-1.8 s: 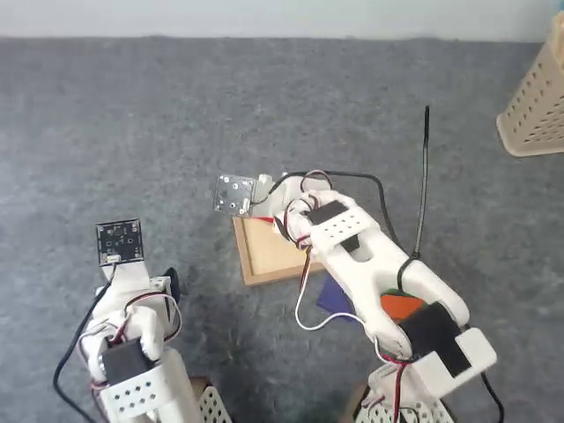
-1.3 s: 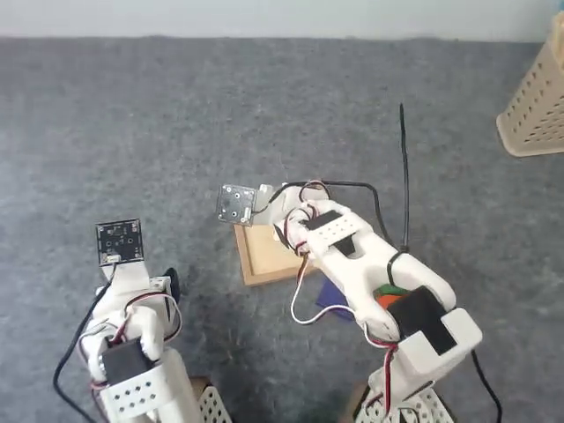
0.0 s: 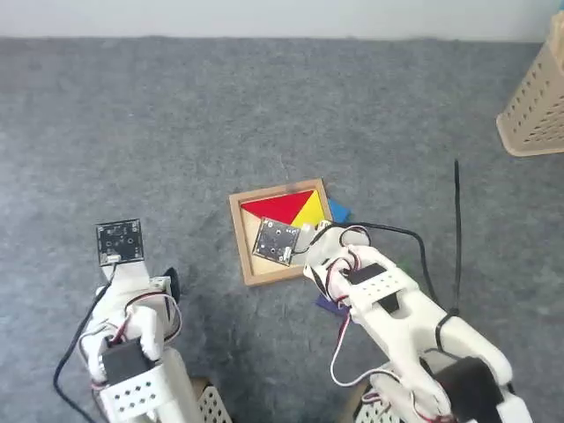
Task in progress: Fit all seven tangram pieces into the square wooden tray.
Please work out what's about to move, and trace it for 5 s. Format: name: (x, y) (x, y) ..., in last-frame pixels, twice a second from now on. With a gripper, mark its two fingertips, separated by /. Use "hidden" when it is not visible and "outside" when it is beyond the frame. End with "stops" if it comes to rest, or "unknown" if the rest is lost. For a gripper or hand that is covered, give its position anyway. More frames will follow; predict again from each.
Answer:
small brown triangle: hidden hidden hidden hidden (355, 279) (355, 279) hidden hidden (352, 260) (351, 259) hidden
right gripper: (320, 252)/(323, 244) (321, 249)/(324, 241) (323, 253)/(326, 245) (348, 250)/(355, 243) (368, 256)/(375, 247) (377, 276)/(381, 262) (381, 287)/(383, 271) (380, 281)/(388, 267) (380, 274)/(393, 263) (392, 269)/(404, 261) (370, 256)/(380, 251)

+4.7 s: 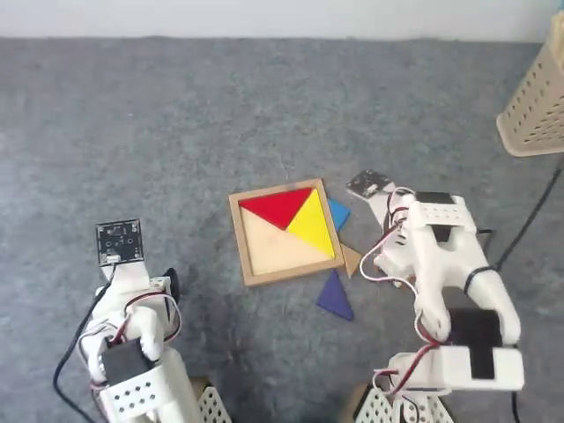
orange parallelogram: hidden hidden (286, 225) (280, 226) (268, 229) (262, 231) (262, 231) (268, 228) stops
right gripper: (400, 267)/(410, 261) (351, 249)/(360, 244) (301, 232)/(311, 226) (287, 217)/(298, 212) (296, 205)/(309, 200) (292, 210)/(305, 204) (269, 241)/(277, 234) (277, 236)/(285, 229) (275, 240)/(282, 233) stops

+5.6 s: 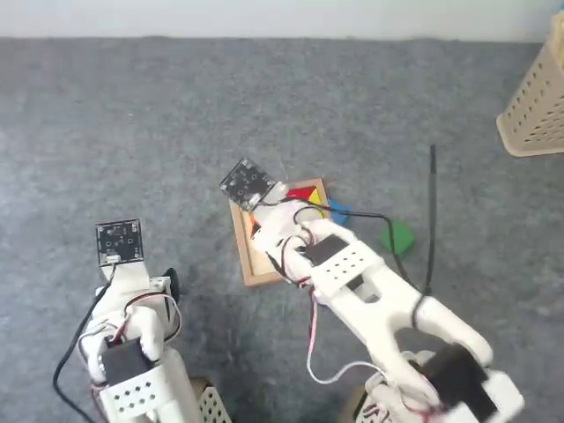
orange parallelogram: (266, 233) hidden (289, 245) (289, 245) (289, 246) (298, 248) (301, 249) (301, 250) hidden hidden hidden
right gripper: (270, 230)/(277, 223) (267, 241)/(273, 234) (305, 240)/(312, 233) (300, 240)/(307, 233) (294, 247)/(301, 240) (317, 247)/(325, 240) (311, 246)/(318, 239) (293, 246)/(300, 239) (292, 245)/(299, 238) (301, 241)/(308, 234) (324, 238)/(332, 232)

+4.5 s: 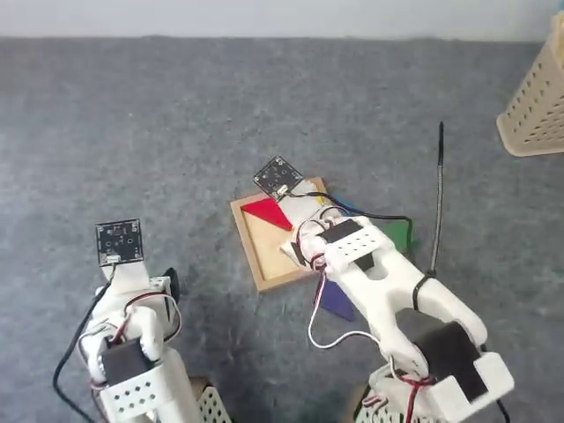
right gripper: (301, 241)/(308, 234) (324, 238)/(332, 232) (346, 234)/(355, 229) (368, 231)/(378, 226) (371, 237)/(386, 231) (362, 243)/(379, 235) (353, 248)/(370, 238) (352, 246)/(370, 237) (364, 241)/(382, 233) (363, 248)/(381, 239) (360, 253)/(376, 245)

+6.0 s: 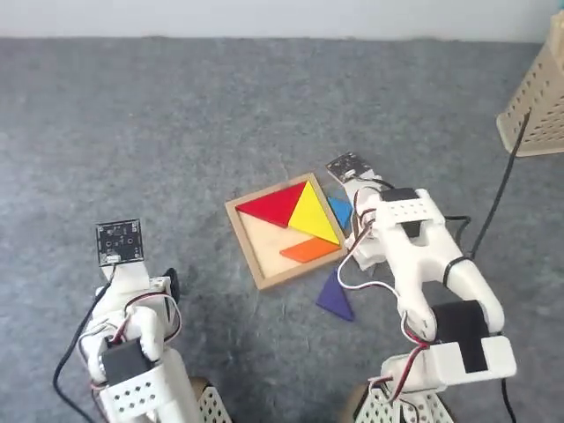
small brown triangle: hidden hidden (296, 231) hidden hidden (285, 241) (285, 241) hidden (285, 241) (284, 243) (283, 246)
right gripper: (369, 253)/(379, 248) (370, 229)/(380, 224) (300, 233)/(303, 223) (292, 233)/(290, 223) (290, 238)/(287, 227) (287, 239)/(287, 224) (283, 232)/(290, 222) (285, 239)/(293, 232) (307, 233)/(314, 226) stops

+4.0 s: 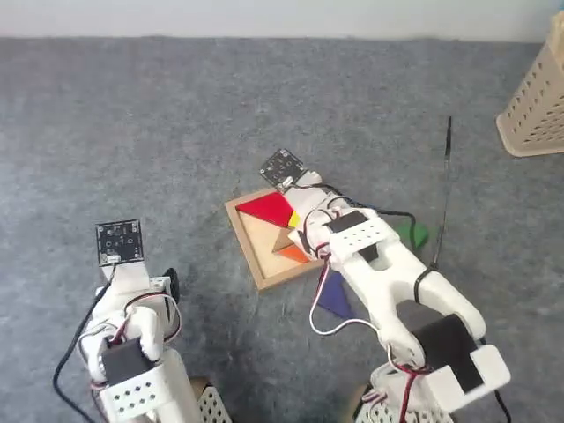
orange parallelogram: (304, 250) (308, 250) (313, 250) (316, 249) hidden (316, 249) hidden hidden (318, 248) stops
small brown triangle: (285, 241) (284, 243) (283, 246) (282, 247) hidden (291, 239) (291, 239) (295, 238) (301, 237) stops
right gripper: (307, 233)/(314, 226) (307, 232)/(314, 225) (307, 231)/(314, 224) (303, 235)/(309, 228) (293, 246)/(299, 239) (304, 238)/(311, 231) (300, 238)/(307, 231) (306, 237)/(313, 229) (323, 231)/(330, 224) (357, 233)/(366, 226) (395, 239)/(407, 229)

